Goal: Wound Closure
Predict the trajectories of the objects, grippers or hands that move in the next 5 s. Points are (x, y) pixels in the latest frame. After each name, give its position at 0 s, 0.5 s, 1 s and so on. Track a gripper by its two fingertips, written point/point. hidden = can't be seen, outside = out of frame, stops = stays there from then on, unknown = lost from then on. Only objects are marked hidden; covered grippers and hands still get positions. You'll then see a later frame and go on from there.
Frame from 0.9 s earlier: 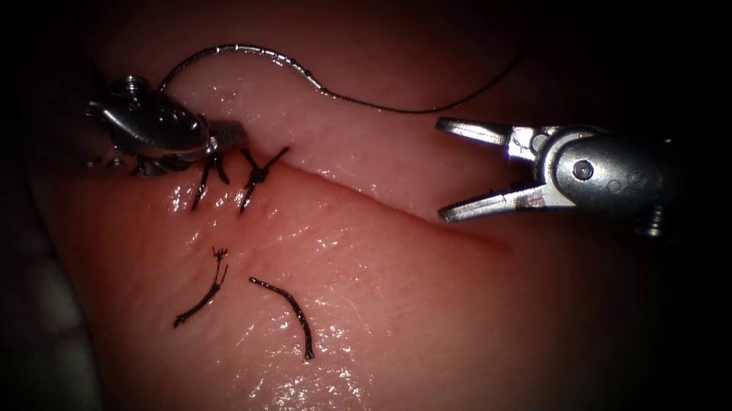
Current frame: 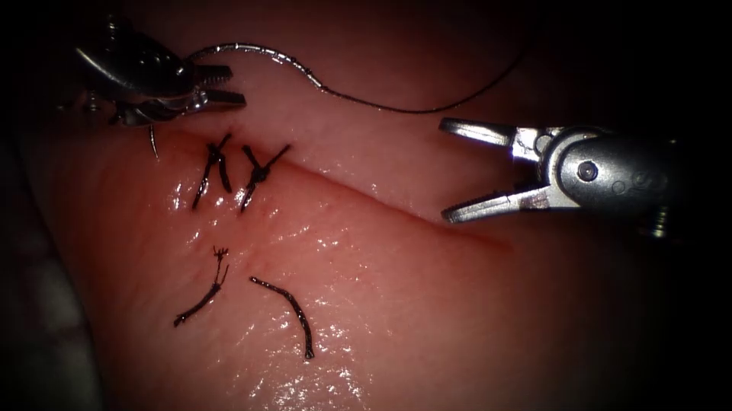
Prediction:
curved suture needle: (213, 53) (213, 53) (213, 53) (211, 66) (215, 63) (231, 35) (252, 29) (283, 57) (308, 93) (334, 161) (355, 206)
long black suture thread: (446, 107) (446, 107) (446, 107) (448, 112) (450, 115) hidden hidden hidden hidden hidden (481, 55)
left gripper: (230, 72)/(245, 100) (202, 11)/(236, 89) (206, 33)/(233, 103) (209, 57)/(222, 90) (218, 61)/(223, 71) (238, 36)/(243, 44) (264, 32)/(269, 38) (299, 59)/(306, 65) (327, 95)/(334, 101) (352, 164)/(360, 169) (372, 209)/(380, 215)
right gripper: (440, 124)/(444, 216) (441, 124)/(444, 216) (441, 126)/(444, 216) (440, 127)/(443, 219) (443, 130)/(445, 223) (451, 135)/(450, 225) (460, 136)/(453, 220) (470, 132)/(455, 203) (480, 133)/(460, 193) (477, 156)/(458, 213) (460, 168)/(444, 220)

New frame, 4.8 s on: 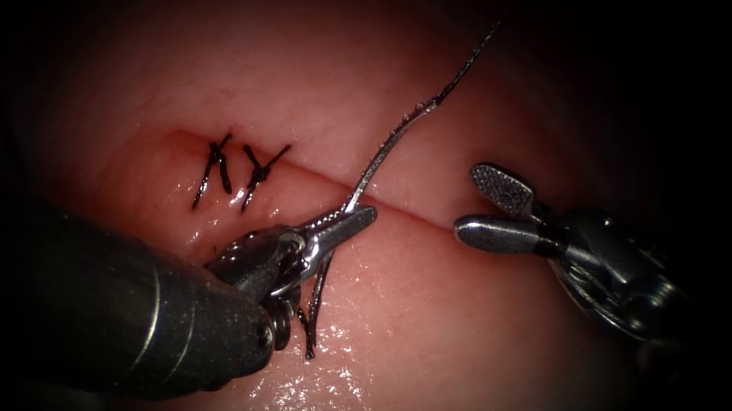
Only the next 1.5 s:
curved suture needle: (351, 205) (360, 207) (369, 209) (379, 211)
long black suture thread: (477, 53) (487, 58) (498, 63) (508, 69)
left gripper: (368, 208)/(376, 213) (377, 212)/(385, 217) (385, 215)/(393, 221) (393, 219)/(401, 225)
right gripper: (472, 171)/(455, 228) (441, 163)/(426, 209) (409, 155)/(397, 189) (377, 146)/(368, 169)

